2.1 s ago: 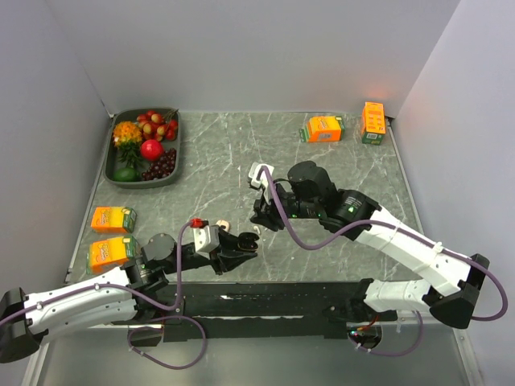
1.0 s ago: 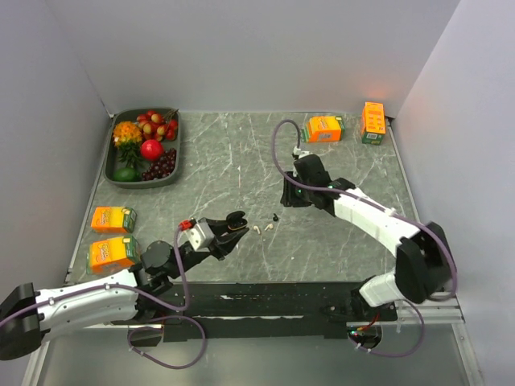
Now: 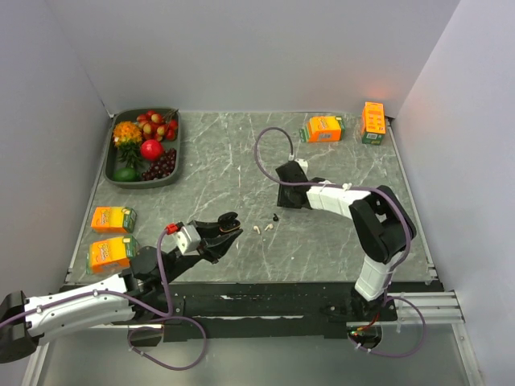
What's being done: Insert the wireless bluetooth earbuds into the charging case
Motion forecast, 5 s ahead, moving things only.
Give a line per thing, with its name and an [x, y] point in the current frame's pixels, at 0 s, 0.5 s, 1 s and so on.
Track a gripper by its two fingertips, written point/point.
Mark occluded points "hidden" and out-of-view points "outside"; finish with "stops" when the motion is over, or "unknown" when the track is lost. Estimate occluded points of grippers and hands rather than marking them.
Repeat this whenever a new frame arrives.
black charging case: [229, 222] [229, 222] [229, 222] [226, 220] [221, 216] [225, 221] [239, 231] [244, 243] [245, 244] [245, 247] [245, 249]
black earbud: hidden hidden hidden hidden [276, 193] [276, 223] [281, 248] [275, 256] [269, 259] hidden hidden
robot's left gripper: [237, 221]/[242, 229] [237, 221]/[242, 228] [237, 222]/[242, 229] [235, 218]/[241, 225] [224, 211]/[231, 217] [232, 219]/[238, 226] [245, 231]/[249, 239] [249, 241]/[251, 251] [249, 243]/[251, 252] [250, 246]/[252, 255] [250, 247]/[252, 256]
robot's right gripper: [281, 203]/[289, 204] [280, 201]/[286, 201] [283, 200]/[286, 200] [282, 189]/[285, 189] [279, 193]/[281, 192] [281, 228]/[282, 226] [285, 251]/[286, 249] [280, 259]/[280, 257] [274, 261]/[275, 259] [266, 260]/[266, 258] [264, 261]/[265, 259]

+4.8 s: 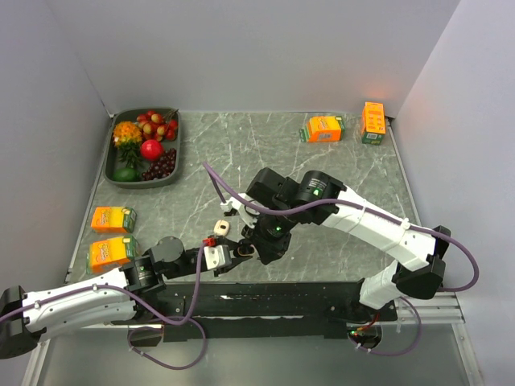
black charging case: [245, 249] [245, 249] [245, 251] [245, 252] [245, 253] [245, 246] [239, 239] stops
robot's left gripper: [250, 247]/[252, 256] [251, 248]/[253, 257] [251, 251]/[252, 260] [251, 251]/[252, 261] [251, 253]/[252, 262] [249, 245]/[251, 253] [243, 238]/[246, 247] [242, 239]/[245, 247] [242, 238]/[245, 247] [243, 238]/[246, 247] [245, 235]/[248, 244]
robot's right gripper: [264, 262]/[265, 259] [261, 258]/[262, 255] [259, 258]/[259, 255] [258, 258]/[259, 255] [259, 258]/[260, 256] [270, 253]/[272, 251] [280, 223]/[282, 222] [271, 213]/[273, 211] [270, 209]/[278, 204] [277, 204]/[296, 205] [279, 216]/[281, 216]

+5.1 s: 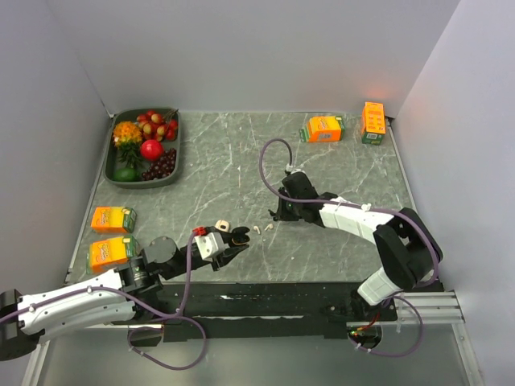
black earbud: [275, 217] hidden [277, 211] [276, 211] [275, 207] [275, 196] hidden hidden hidden hidden hidden
robot's right gripper: [277, 215]/[279, 215] [273, 219]/[275, 219] [278, 211]/[293, 213] [285, 214]/[285, 214] [278, 211]/[278, 211] [278, 196]/[290, 196] [265, 194]/[276, 199] [267, 196]/[277, 201] [279, 209]/[291, 212] [270, 214]/[282, 214] [272, 214]/[280, 213]

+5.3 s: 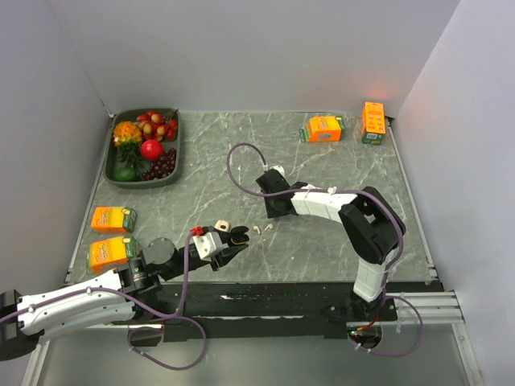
robot's right gripper: [272, 213]/[277, 212] [266, 211]/[268, 210] [265, 212]/[266, 209] [269, 201]/[289, 185] [283, 208]/[283, 208] [278, 231]/[278, 231] [269, 221]/[269, 221] [270, 200]/[271, 200] [284, 228]/[284, 228] [274, 224]/[274, 224] [263, 208]/[263, 208]

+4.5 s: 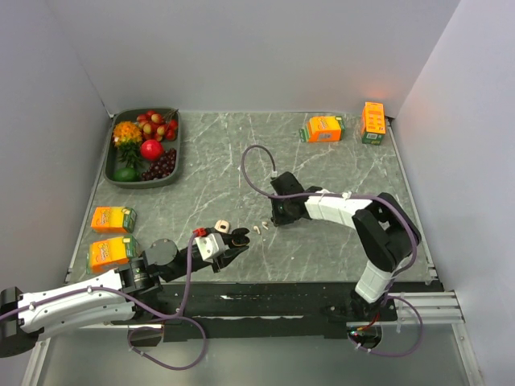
robot's left gripper: [245, 237]/[248, 245] [245, 237]/[248, 245] [244, 237]/[248, 245] [244, 237]/[248, 245] [244, 237]/[248, 245] [245, 237]/[248, 245] [245, 237]/[248, 245] [245, 237]/[248, 246] [245, 237]/[248, 246] [252, 237]/[256, 245] [253, 227]/[257, 236]
robot's right gripper: [275, 224]/[275, 224] [263, 209]/[263, 209] [267, 205]/[279, 204] [268, 216]/[280, 216] [269, 215]/[278, 215] [267, 214]/[278, 214] [269, 213]/[277, 213] [273, 213]/[276, 213] [281, 211]/[285, 211] [293, 177]/[298, 176] [286, 185]/[290, 183]

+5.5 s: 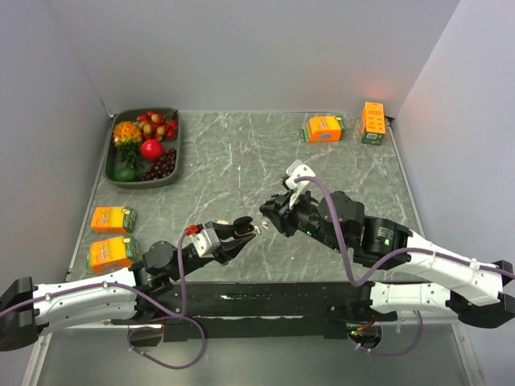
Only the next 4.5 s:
robot's right gripper: [261, 206]/[265, 203] [253, 219]/[256, 215] [255, 214]/[259, 210] [254, 212]/[258, 208] [251, 218]/[256, 214] [249, 217]/[254, 214] [248, 218]/[252, 215] [246, 220]/[250, 216] [249, 222]/[253, 218] [252, 220]/[256, 216]

